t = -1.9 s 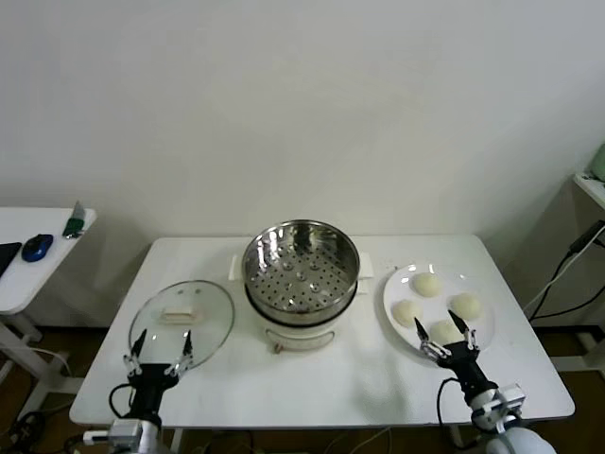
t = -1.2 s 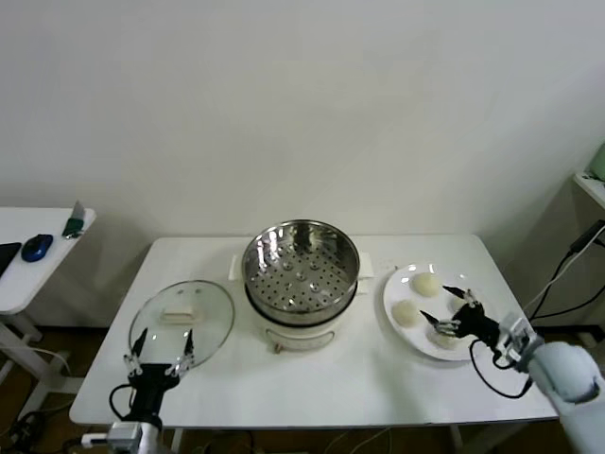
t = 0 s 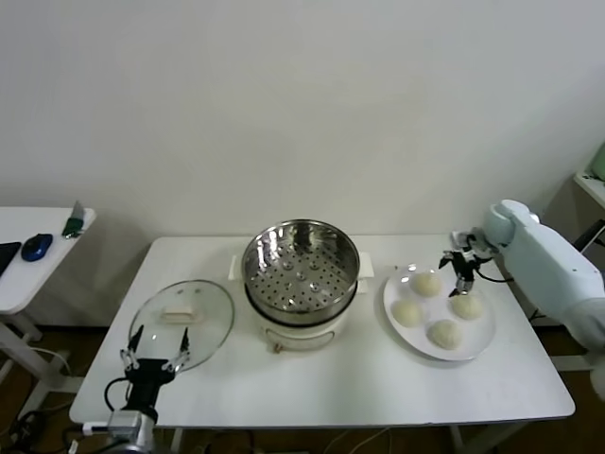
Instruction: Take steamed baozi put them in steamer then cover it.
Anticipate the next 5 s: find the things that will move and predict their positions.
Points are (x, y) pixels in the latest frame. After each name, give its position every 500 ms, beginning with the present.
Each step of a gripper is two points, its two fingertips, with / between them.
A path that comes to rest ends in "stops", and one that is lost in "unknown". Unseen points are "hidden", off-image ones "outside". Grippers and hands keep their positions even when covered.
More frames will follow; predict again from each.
white baozi: (426, 285) (426, 284) (426, 284) (422, 277) (406, 243) (381, 211) (324, 226) (302, 248) (302, 254) stops
robot's right gripper: (440, 268)/(449, 296) (425, 267)/(436, 294) (424, 272)/(435, 298) (424, 272)/(433, 295) (419, 243)/(431, 265) (367, 202)/(390, 220) (310, 222)/(339, 231) (291, 245)/(319, 248) (287, 253)/(318, 254) (294, 238)/(327, 241) (350, 213)/(377, 235)

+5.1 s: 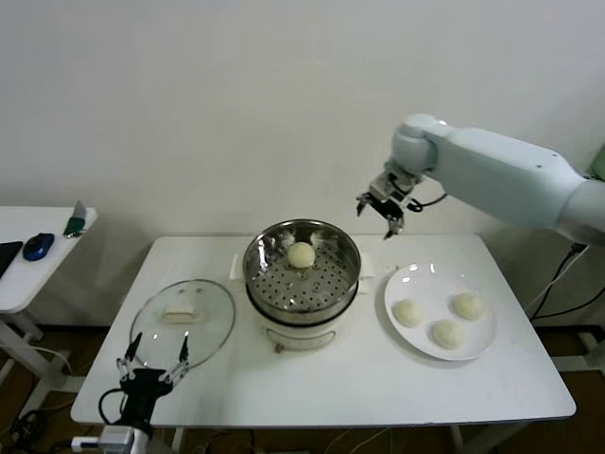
white baozi: (406, 313) (406, 313) (406, 313) (406, 313) (406, 312) (406, 294) (385, 253) (332, 216) (287, 241) (278, 270) (277, 277)
robot's right gripper: (366, 217)/(391, 242) (414, 268)/(428, 297) (412, 291)/(423, 321) (409, 298)/(418, 326) (407, 301)/(415, 326) (409, 289)/(416, 313) (399, 225)/(404, 249) (335, 197)/(339, 222) (286, 231)/(290, 257) (278, 262)/(284, 287) (277, 265)/(283, 290)

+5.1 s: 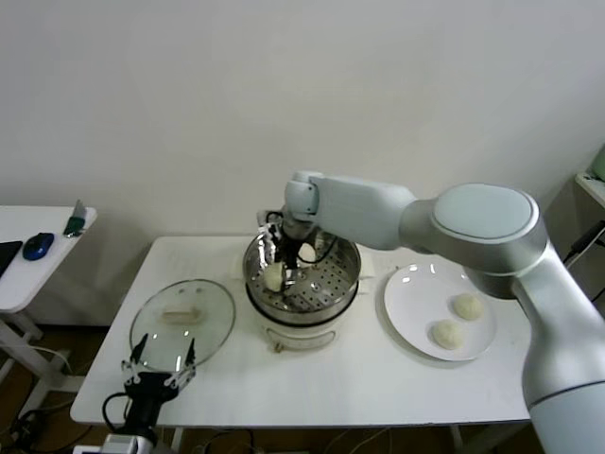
white baozi: (446, 334) (446, 334) (446, 334) (446, 334) (446, 334) (446, 334) (446, 334) (442, 318) (409, 250) (354, 245) (322, 264)
robot's left gripper: (147, 334)/(192, 338) (146, 333)/(191, 337) (146, 330)/(191, 335) (143, 327)/(189, 331) (141, 333)/(186, 336) (141, 337)/(186, 340) (140, 336)/(186, 339) (139, 336)/(185, 339) (139, 338)/(186, 341) (138, 345)/(185, 348) (141, 343)/(187, 347)
robot's right gripper: (278, 264)/(285, 291) (285, 251)/(293, 280) (337, 230)/(348, 260) (417, 267)/(430, 298) (442, 308)/(457, 339) (443, 316)/(458, 347) (442, 320)/(455, 346) (435, 306)/(450, 330) (401, 235)/(425, 253) (334, 231)/(365, 238) (302, 274)/(333, 272)

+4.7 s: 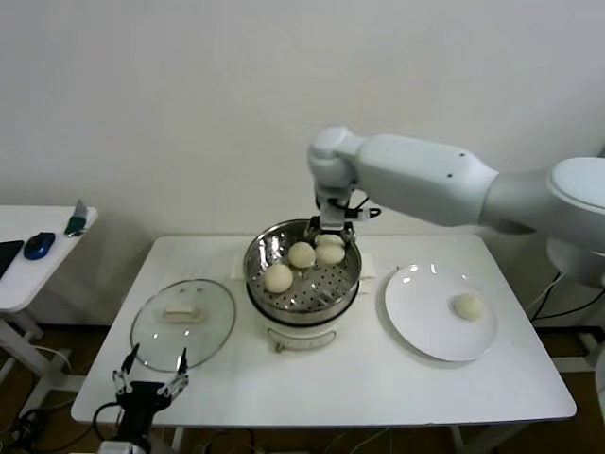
white baozi: (330, 250) (316, 274) (304, 294) stops
white baozi: (467, 305) (467, 305) (467, 305) (467, 305) (467, 305) (467, 305) (467, 305) (466, 303) (461, 290) (456, 278) (429, 261)
robot's left gripper: (138, 344)/(184, 347) (142, 344)/(188, 348) (143, 348)/(188, 351) (143, 351)/(187, 354) (143, 348)/(188, 351) (142, 344)/(188, 347) (141, 345)/(187, 348) (142, 344)/(187, 347) (142, 345)/(187, 348) (142, 347)/(187, 350) (151, 346)/(196, 349)
robot's right gripper: (316, 250)/(347, 252) (295, 285)/(326, 281) (291, 296)/(323, 291) (288, 277)/(324, 274) (337, 226)/(368, 245) (428, 250)/(444, 280) (460, 279)/(474, 308) (466, 290)/(479, 318) (466, 295)/(478, 322) (464, 289)/(474, 312) (428, 233)/(435, 256)

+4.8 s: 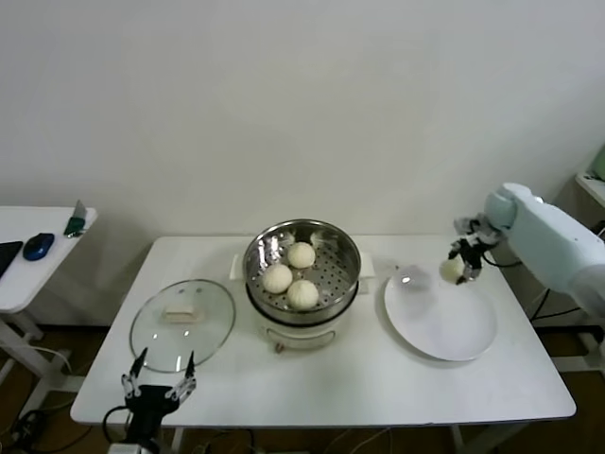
white baozi: (453, 270) (394, 248) (336, 225) (329, 258) (330, 274) stops
robot's left gripper: (145, 348)/(191, 350) (159, 341)/(205, 346) (160, 335)/(206, 341) (157, 334)/(203, 340) (157, 335)/(203, 342) (155, 335)/(201, 342) (151, 330)/(197, 336) (147, 321)/(193, 328) (137, 303)/(184, 314) (135, 304)/(169, 325) (169, 306)/(184, 329)
robot's right gripper: (450, 260)/(458, 283) (388, 201)/(393, 225) (337, 216)/(342, 241) (332, 251)/(337, 275) (330, 260)/(336, 287) (330, 251)/(336, 279) (330, 214)/(334, 245) (336, 180)/(326, 212) (380, 176)/(355, 199) (416, 217)/(385, 231) (446, 265)/(413, 274)

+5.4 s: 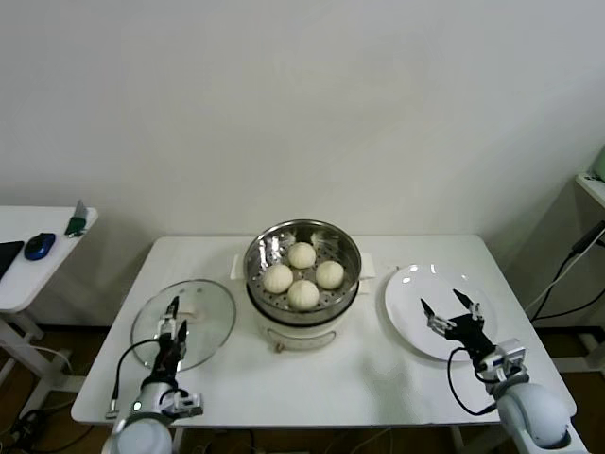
glass lid with white handle: (182, 325) (182, 325) (183, 324) (183, 323) (178, 324) (153, 315) (140, 288) (207, 265) (270, 256) (300, 263) (303, 268)
robot's left gripper: (179, 298)/(188, 321) (180, 293)/(184, 315) (176, 284)/(181, 306) (179, 285)/(183, 299) (179, 292)/(179, 295) (151, 281)/(152, 283) (131, 250)/(132, 253) (205, 226)/(206, 229) (263, 216)/(264, 219) (295, 224)/(296, 227) (304, 230)/(304, 232)
robot's right gripper: (455, 288)/(422, 297) (456, 298)/(423, 307) (453, 305)/(420, 314) (451, 308)/(418, 317) (449, 308)/(417, 318) (452, 303)/(420, 313) (451, 296)/(420, 307) (451, 293)/(420, 304) (461, 295)/(429, 306) stops

